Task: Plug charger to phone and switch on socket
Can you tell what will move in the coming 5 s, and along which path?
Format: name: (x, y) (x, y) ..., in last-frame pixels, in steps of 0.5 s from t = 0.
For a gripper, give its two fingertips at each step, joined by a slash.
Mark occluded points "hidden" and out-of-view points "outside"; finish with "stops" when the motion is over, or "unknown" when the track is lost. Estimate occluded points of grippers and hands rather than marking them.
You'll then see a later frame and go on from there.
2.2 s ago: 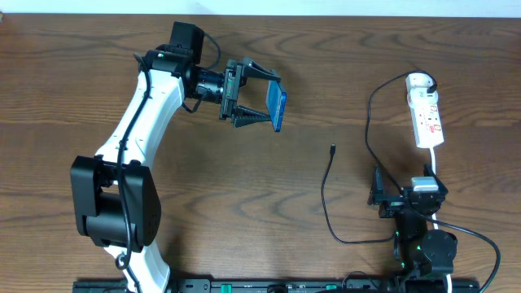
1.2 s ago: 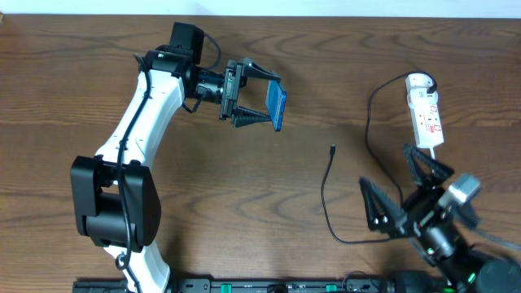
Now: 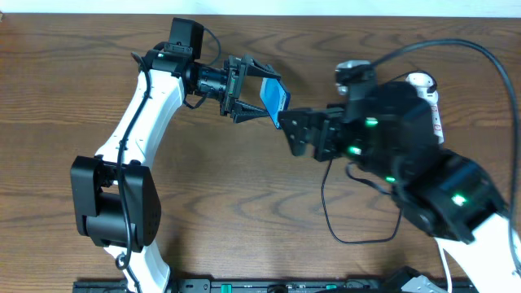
blue smartphone: (275, 101) (273, 99) (273, 98) (274, 97) (275, 96) (275, 96) (275, 94) (277, 89) (284, 84) (291, 79) (287, 80)
robot's left gripper: (270, 110)/(278, 77) (268, 108)/(278, 77) (269, 109)/(278, 76) (270, 107)/(278, 74) (271, 107)/(279, 74) (271, 107)/(279, 74) (271, 107)/(279, 73) (269, 110)/(279, 69) (269, 109)/(278, 69) (275, 97)/(281, 59) (278, 91)/(282, 67)
robot's right gripper: (281, 115)/(325, 109) (269, 103)/(312, 105) (273, 101)/(303, 104) (274, 101)/(293, 102) (274, 97)/(286, 98) (278, 96)/(284, 97) (281, 96)/(281, 96) (287, 89)/(287, 89) (301, 80)/(301, 80) (297, 82)/(297, 82) (294, 80)/(294, 81)

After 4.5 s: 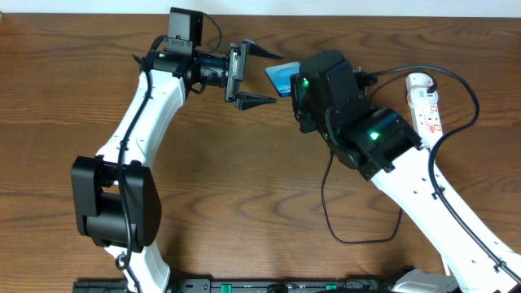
blue smartphone: (291, 79) (287, 80) (285, 81) (285, 82) (280, 80) (263, 89) (243, 107) (242, 112) stops
robot's left gripper: (275, 97)/(281, 59) (278, 91)/(282, 67) (279, 87)/(281, 71) (279, 84)/(281, 73) (279, 79)/(279, 77) (266, 83)/(266, 82) (237, 105)/(238, 104) (239, 111)/(240, 110) stops
robot's right gripper: (297, 82)/(297, 82) (294, 80)/(294, 81) (292, 82)/(291, 85) (291, 83)/(291, 85) (292, 71)/(292, 94) (317, 62)/(340, 99) (332, 128)/(370, 146) (322, 146)/(346, 155) (323, 151)/(341, 159) (328, 152)/(339, 156) (330, 153)/(338, 156)

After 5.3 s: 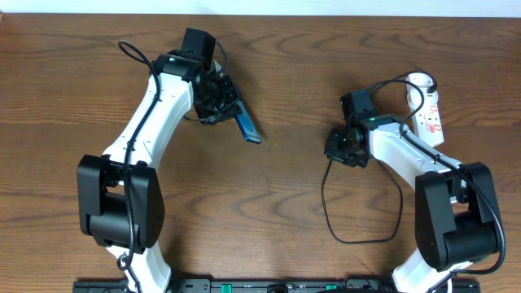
blue smartphone: (241, 114) (241, 114) (241, 114) (241, 114) (255, 103) (282, 79) (297, 65) (311, 52) stops
black charging cable: (377, 161) (377, 161) (377, 161) (377, 161) (376, 160) (372, 158) (365, 157) (357, 155) (355, 154) stops
robot's left gripper: (238, 112)/(239, 111) (238, 112)/(239, 111) (238, 112)/(239, 111) (238, 112)/(239, 111) (241, 112)/(242, 111) (286, 68)/(286, 67) (295, 35)/(295, 35) (309, 45)/(309, 45) stops
robot's right gripper: (331, 152)/(338, 155) (331, 152)/(338, 155) (331, 152)/(337, 155) (331, 153)/(336, 155) (331, 152)/(331, 152) (323, 127)/(323, 127) (316, 126)/(316, 126) (312, 121)/(312, 121) (311, 122)/(311, 122) (311, 121)/(311, 121) (312, 117)/(312, 117)

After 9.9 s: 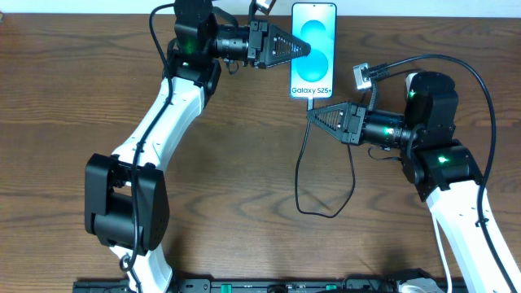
blue smartphone: (313, 50) (313, 50) (313, 50) (313, 50) (313, 50) (311, 47) (311, 47) (311, 60) (303, 75) (295, 88) (293, 108)
black charging cable: (350, 151) (350, 153) (350, 152) (350, 152) (350, 151) (349, 150) (348, 149) (348, 152) (349, 156) (353, 160) (357, 166)
robot's left gripper: (308, 47)/(308, 47) (308, 47)/(308, 47) (308, 47)/(308, 47) (308, 47)/(308, 47) (308, 47)/(308, 47) (308, 46)/(308, 46) (307, 47)/(307, 46) (307, 55)/(307, 54) (302, 64)/(302, 64) (288, 104)/(289, 103) (283, 128)/(283, 128)
robot's right gripper: (309, 114)/(309, 114) (309, 120)/(309, 120) (309, 118)/(309, 118) (309, 117)/(309, 117) (309, 115)/(309, 115) (310, 112)/(310, 112) (306, 105)/(314, 105) (305, 119)/(327, 127) (315, 129)/(343, 140) (318, 132)/(348, 143) (318, 135)/(348, 145)

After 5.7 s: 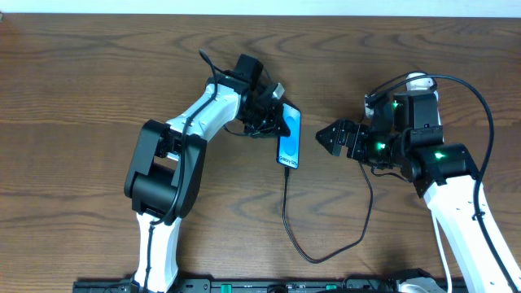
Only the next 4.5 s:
robot's left gripper: (288, 134)/(289, 134) (284, 139)/(285, 139) (275, 138)/(283, 137) (263, 139)/(278, 138) (228, 127)/(258, 125) (175, 80)/(217, 76) stops
robot's right gripper: (318, 135)/(349, 145) (318, 135)/(349, 145) (318, 136)/(349, 147) (319, 140)/(350, 151) (320, 143)/(352, 152) (333, 139)/(370, 151) (414, 73)/(461, 88) (459, 83)/(499, 107) (449, 106)/(480, 131) (443, 101)/(471, 126)

